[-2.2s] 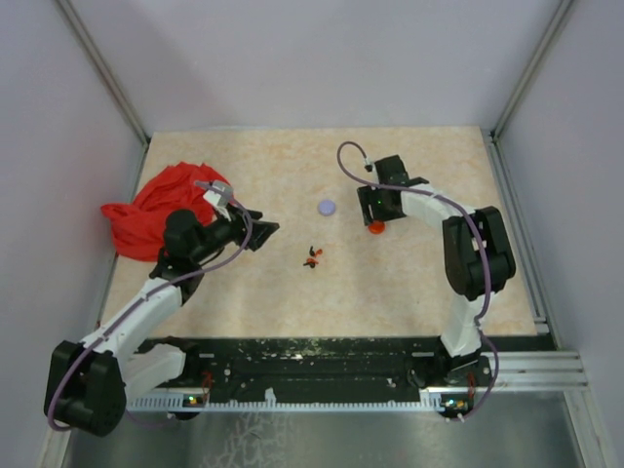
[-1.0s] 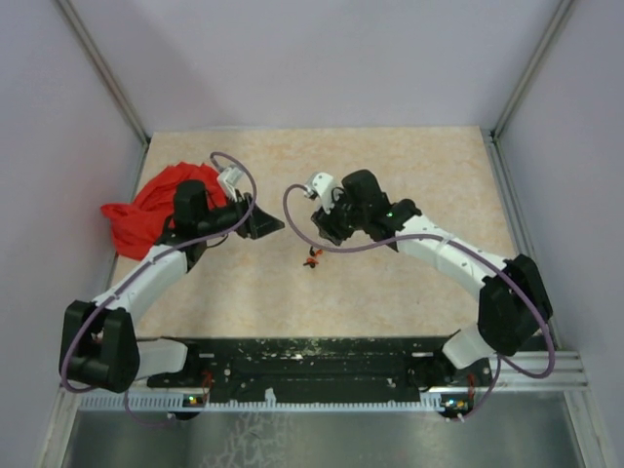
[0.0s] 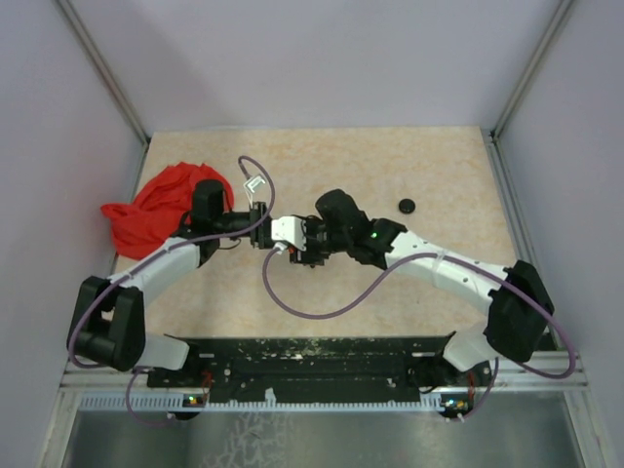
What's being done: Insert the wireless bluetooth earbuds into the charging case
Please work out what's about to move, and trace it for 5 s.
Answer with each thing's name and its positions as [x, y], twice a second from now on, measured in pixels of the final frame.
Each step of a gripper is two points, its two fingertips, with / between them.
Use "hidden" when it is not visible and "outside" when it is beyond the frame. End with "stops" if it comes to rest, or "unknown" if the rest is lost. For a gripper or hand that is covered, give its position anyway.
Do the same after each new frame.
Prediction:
orange charging case: [292, 245] hidden hidden [279, 227] [280, 224] [283, 223] [286, 226] [289, 235] [291, 242] [295, 247] [293, 250]
robot's left gripper: [295, 241]/[297, 243] [297, 243]/[298, 244] [287, 234]/[289, 237] [276, 223]/[278, 227] [281, 219]/[283, 223] [283, 218]/[284, 222] [288, 219]/[289, 222] [280, 223]/[282, 233] [284, 232]/[284, 245] [289, 235]/[289, 244] [292, 245]/[291, 254]
robot's right gripper: [295, 256]/[295, 236] [294, 256]/[293, 235] [305, 234]/[316, 204] [290, 233]/[300, 212] [287, 227]/[293, 214] [288, 224]/[291, 216] [290, 218]/[292, 214] [290, 233]/[292, 228] [294, 238]/[295, 232] [295, 243]/[296, 237] [290, 242]/[291, 236]

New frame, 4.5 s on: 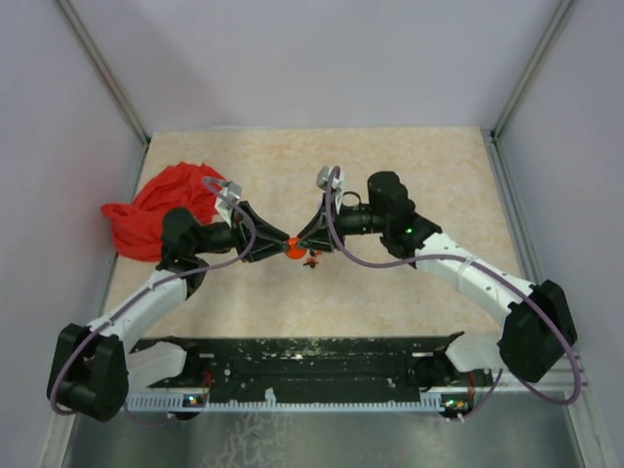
robot's left gripper: [289, 236]/[289, 245] [292, 246]/[291, 254] [292, 249]/[291, 258] [292, 258]/[292, 261] [291, 255]/[291, 256] [287, 248]/[288, 251] [285, 247]/[285, 251] stops
robot's right gripper: [295, 244]/[296, 238] [290, 243]/[291, 237] [290, 251]/[290, 245] [292, 256]/[292, 250] [290, 251]/[292, 236] [299, 246]/[303, 228] stops

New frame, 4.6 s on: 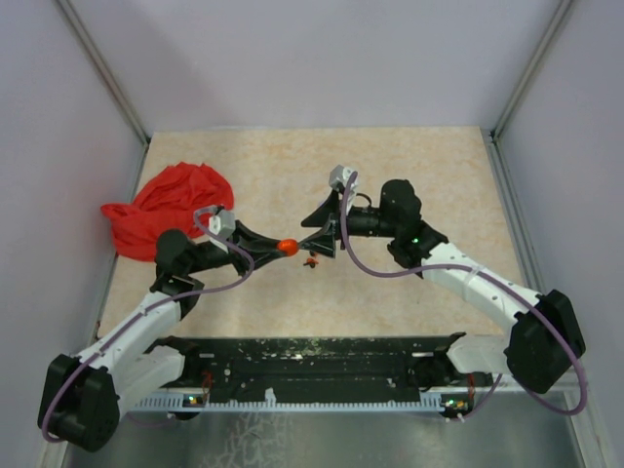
orange charging case: [288, 248] [288, 249] [288, 250] [289, 251] [290, 254] [289, 255] [288, 253] [281, 239] [257, 215] stops
robot's left gripper: [285, 246]/[286, 250] [284, 244]/[285, 248] [283, 243]/[284, 246] [286, 250]/[286, 254] [286, 255]/[286, 258] [286, 257]/[286, 261] [285, 257]/[285, 260] [277, 238]/[278, 241] [255, 218]/[257, 220] stops
robot's right gripper: [297, 243]/[301, 223] [297, 244]/[301, 226] [294, 246]/[298, 228] [293, 245]/[297, 228] [302, 238]/[307, 222] [308, 232]/[316, 218] [313, 223]/[324, 210] [312, 228]/[324, 216] [318, 244]/[326, 240] [317, 252]/[323, 249] [318, 251]/[324, 247]

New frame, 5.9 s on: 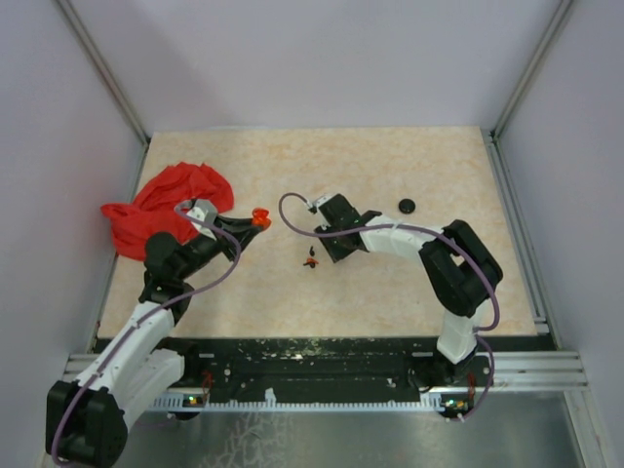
orange charging case: [260, 218] [265, 226] [268, 229] [269, 230] [268, 234] [267, 238] [267, 240] stops
orange earbud: hidden [337, 254] [338, 255] [338, 255] [322, 239] [307, 223] [288, 223] [274, 235] [268, 241] stops
robot's left gripper: [258, 221]/[260, 224] [264, 230]/[266, 234] [265, 231]/[266, 235] [266, 233]/[267, 236] [267, 244]/[268, 248] [264, 243]/[266, 248] stops
robot's right gripper: [333, 257]/[341, 251] [327, 251]/[336, 245] [330, 256]/[338, 251] [332, 255]/[336, 253] [328, 241]/[332, 238] [308, 217]/[311, 213] [288, 221]/[289, 217] [274, 233]/[274, 230] [267, 239]/[268, 236] stops

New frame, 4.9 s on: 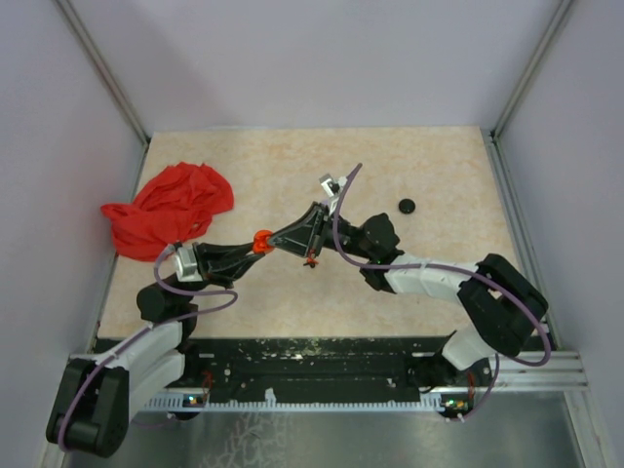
orange charging case: [263, 242] [263, 243] [262, 244] [262, 244] [262, 244] [261, 243] [256, 238] [244, 226] stops
orange earbud: [267, 242] [267, 243] [266, 244] [265, 244] [264, 245] [263, 244] [258, 239] [246, 228] stops
robot's left gripper: [261, 245]/[262, 249] [260, 245]/[262, 249] [260, 247]/[262, 251] [260, 247]/[261, 251] [259, 247]/[261, 252] [258, 246]/[260, 250] [255, 242]/[257, 246] [241, 230]/[244, 234] stops
robot's right gripper: [267, 239]/[267, 237] [265, 240]/[265, 238] [268, 241]/[268, 239] [268, 242]/[268, 240] [268, 245]/[270, 241] [270, 248]/[275, 240] [289, 237]/[299, 227] [310, 251]/[320, 244] [309, 255]/[315, 251] [309, 260]/[313, 256] [313, 259]/[315, 257]

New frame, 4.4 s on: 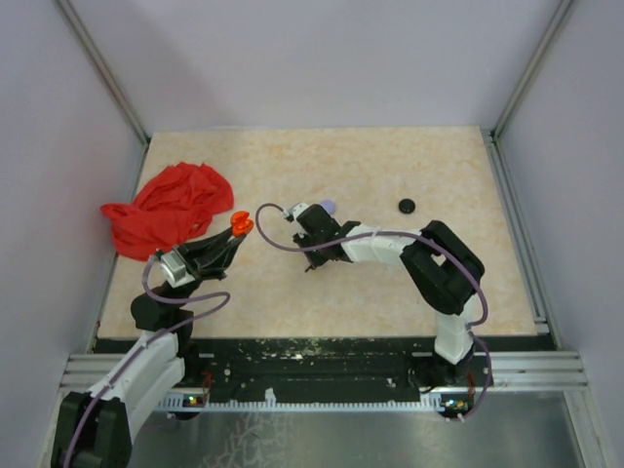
orange charging case: [242, 223] [245, 225] [247, 226] [249, 227] [250, 228] [251, 228] [251, 229] [253, 230] [259, 232] [262, 234] [263, 235]
orange earbud: [244, 225] [247, 227] [249, 228] [251, 229] [252, 230] [253, 230] [253, 231] [255, 232] [261, 234] [264, 236] [265, 237]
orange earbud: hidden hidden hidden hidden [349, 289] [349, 289] [348, 287] [346, 284] hidden hidden [275, 230]
robot's left gripper: [239, 228]/[242, 231] [240, 229]/[243, 232] [245, 230]/[248, 234] [247, 232]/[250, 235] [247, 232]/[250, 236] [248, 232]/[250, 236] [248, 232]/[250, 236] [250, 234]/[253, 238] [257, 234]/[259, 238] [259, 237]/[261, 241] [261, 238]/[262, 242]
robot's right gripper: [310, 260]/[314, 257] [312, 259]/[315, 257] [319, 252]/[320, 251] [347, 282]/[349, 281] [345, 290]/[352, 286] [341, 287]/[349, 282] [343, 285]/[349, 282] [341, 278]/[345, 276] [324, 240]/[328, 237] [297, 224]/[301, 219] [278, 226]/[281, 221]

